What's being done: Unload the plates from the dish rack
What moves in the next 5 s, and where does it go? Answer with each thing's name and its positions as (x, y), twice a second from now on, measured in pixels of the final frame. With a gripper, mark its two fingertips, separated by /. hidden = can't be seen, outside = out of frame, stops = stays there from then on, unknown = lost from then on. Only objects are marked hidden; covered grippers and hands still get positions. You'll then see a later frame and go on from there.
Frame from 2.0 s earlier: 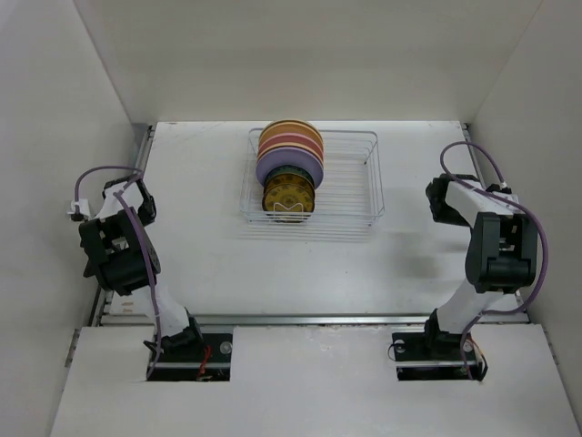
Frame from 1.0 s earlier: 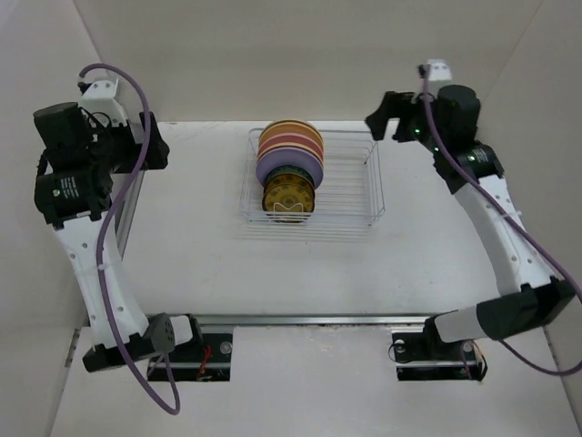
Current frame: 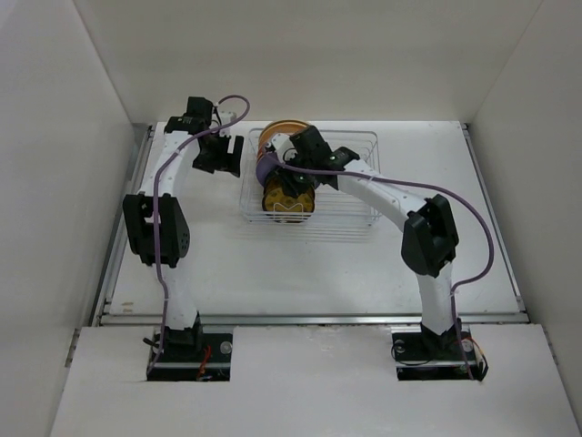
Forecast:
yellow patterned plate: (288, 198) (287, 198) (288, 170) (301, 195) (317, 274) stops
yellow patterned plate: (289, 193) (289, 193) (289, 193) (289, 193) (289, 193) (289, 193) (289, 192) (297, 177) (311, 177) (318, 267) (316, 268)
white wire dish rack: (313, 178) (313, 178) (313, 178) (313, 178) (313, 178) (313, 178) (314, 178) (322, 171) stops
robot's left gripper: (215, 171)/(239, 175) (222, 174)/(245, 174) (223, 174)/(249, 175) (224, 154)/(245, 161) (268, 167)/(278, 179) (281, 172)/(290, 185) (283, 180)/(284, 182) (278, 162)/(280, 164) (297, 170)/(299, 171) (306, 255)/(307, 256) (305, 253)/(308, 257)
robot's right gripper: (285, 193)/(291, 186) (291, 186)/(294, 183) (306, 151)/(306, 151) (327, 195)/(327, 195) (339, 264)/(339, 264) (337, 268)/(347, 268) (339, 259)/(350, 259) (339, 251)/(350, 250) (370, 198)/(391, 204) (411, 194)/(433, 206) (387, 162)/(410, 170)

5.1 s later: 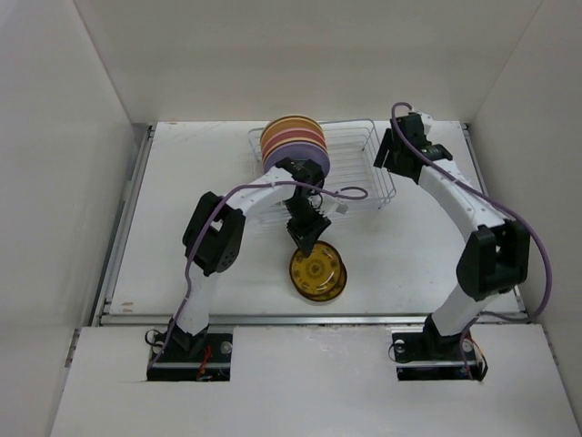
teal patterned plate: (296, 181) (296, 178) (290, 168) (290, 165) (289, 162) (289, 161) (286, 159) (288, 159) (287, 154) (290, 152) (289, 149)
purple plate: (296, 165) (296, 162) (293, 153) (294, 151) (291, 148) (291, 148) (289, 146) stops
light orange plate: (296, 160) (295, 158) (294, 149) (294, 146) (291, 144) stops
pink plate: (295, 153) (294, 150) (295, 140) (295, 138) (291, 136) stops
light orange plate: (294, 144) (293, 142) (296, 131) (295, 128) (291, 126) stops
cream plate: (293, 139) (292, 137) (296, 126) (295, 124) (291, 121) stops
white wire dish rack: (322, 170) (322, 168) (312, 163) (312, 160) (314, 154) stops
robot's left gripper: (305, 253)/(309, 257) (300, 231)/(316, 248) (240, 168)/(269, 181) (256, 161)/(278, 180) (265, 154)/(283, 172) (275, 154)/(289, 167) (266, 150)/(285, 163) (266, 140)/(285, 155) (268, 144)/(276, 149) (269, 146)/(271, 147) (268, 133)/(270, 133)
robot's right gripper: (384, 163)/(407, 170) (385, 175)/(393, 177) (380, 181)/(380, 181) (379, 175)/(379, 175) (367, 169)/(385, 167) (374, 153)/(397, 151) (377, 148)/(401, 147) (374, 153)/(397, 152) (376, 158)/(400, 156) (372, 160)/(395, 159) (365, 164)/(387, 163)

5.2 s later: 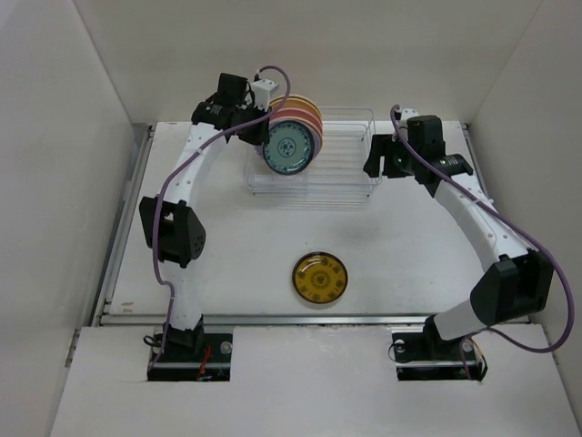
teal patterned plate: (288, 147) (296, 157) (304, 199) (313, 256) (317, 277) stops
purple plate: (289, 144) (290, 145) (290, 145) (290, 145) (290, 145) (290, 145) (290, 144) (289, 144) (289, 137) (286, 121) (274, 164)
robot's left gripper: (267, 140)/(269, 140) (276, 151)/(278, 151) (280, 164)/(282, 164) (301, 246)/(302, 247) (303, 250)/(309, 258) (284, 207)/(301, 221) (229, 182)/(253, 185) (218, 179)/(243, 180) (222, 174)/(246, 174) (223, 174)/(247, 173) (212, 174)/(238, 171)
robot's right gripper: (364, 168)/(387, 166) (367, 174)/(390, 173) (367, 178)/(388, 177) (366, 182)/(387, 182) (364, 185)/(386, 185) (349, 133)/(370, 132) (309, 133)/(322, 129) (309, 136)/(316, 134) (318, 137)/(318, 137) (319, 108)/(319, 108) (310, 139)/(310, 139)

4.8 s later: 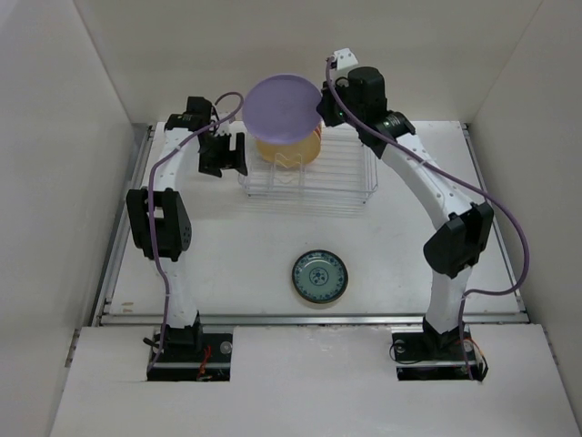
purple plate: (282, 108) (263, 238) (254, 241) (248, 244) (247, 245) (247, 245) (247, 245) (247, 245) (247, 245) hidden hidden
light orange plate: (288, 143) (288, 143) (288, 143) (288, 143) (288, 139) (290, 118) (269, 112) (251, 212) (250, 233) (250, 244) (250, 244)
robot's left gripper: (223, 175)/(247, 174) (187, 153)/(212, 149) (231, 130)/(251, 135) (246, 128)/(261, 134) (260, 133)/(262, 134) (256, 125)/(259, 126) (237, 123)/(239, 123) (219, 215)/(221, 215) (219, 229)/(223, 230) (213, 223)/(226, 228) (209, 209)/(225, 215)
robot's right gripper: (318, 107)/(318, 107) (292, 223)/(292, 223) (283, 232)/(284, 231) (280, 220)/(292, 214) (298, 192)/(312, 186) (301, 194)/(315, 189) (310, 179)/(325, 176) (331, 159)/(347, 159) (329, 161)/(345, 161) (313, 137)/(333, 135) (300, 131)/(312, 126)

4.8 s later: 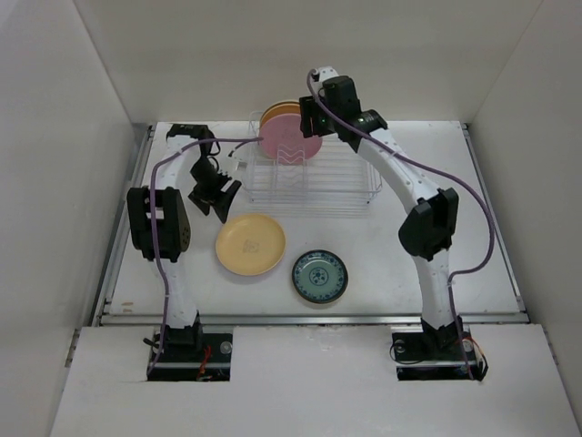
pink plate: (290, 137) (290, 137) (290, 137) (285, 131) (281, 107) (270, 167) (255, 226) (251, 243) stops
robot's left gripper: (209, 215)/(225, 222) (209, 206)/(226, 212) (210, 207)/(227, 212) (211, 206)/(228, 211) (214, 202)/(231, 206) (184, 181)/(207, 179) (148, 180)/(175, 172) (151, 190)/(177, 183) (157, 189)/(185, 183) (232, 127)/(250, 134) (258, 108)/(265, 112)
robot's right gripper: (302, 127)/(321, 122) (301, 128)/(312, 125) (307, 120)/(319, 115) (314, 124)/(314, 124) (318, 107)/(318, 107) (311, 124)/(311, 124) (286, 225)/(286, 225) (279, 234)/(285, 231) (279, 231)/(290, 226) (336, 155)/(359, 153) (353, 163)/(374, 163)

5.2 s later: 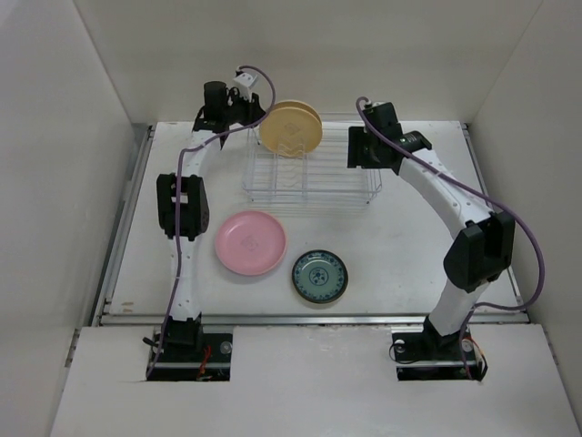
light orange plate: (290, 132) (290, 131) (290, 130) (290, 130) (290, 128) (287, 115) (288, 115) (259, 173) (248, 248) (253, 242) (251, 241)
robot's left gripper: (260, 110)/(265, 113) (247, 97)/(260, 104) (257, 106)/(262, 110) (260, 122)/(266, 127) (260, 126)/(262, 127) (254, 115)/(255, 116) (260, 108)/(261, 109) (232, 140)/(233, 141) (228, 225)/(229, 227) (225, 224)/(227, 225) (211, 223)/(234, 232)
robot's right gripper: (351, 162)/(372, 162) (344, 168)/(363, 168) (339, 170)/(358, 170) (339, 174)/(357, 175) (339, 179)/(357, 179) (337, 179)/(354, 179) (337, 178)/(354, 178) (340, 170)/(357, 170) (327, 156)/(344, 156) (328, 178)/(345, 177) (321, 158)/(343, 156)

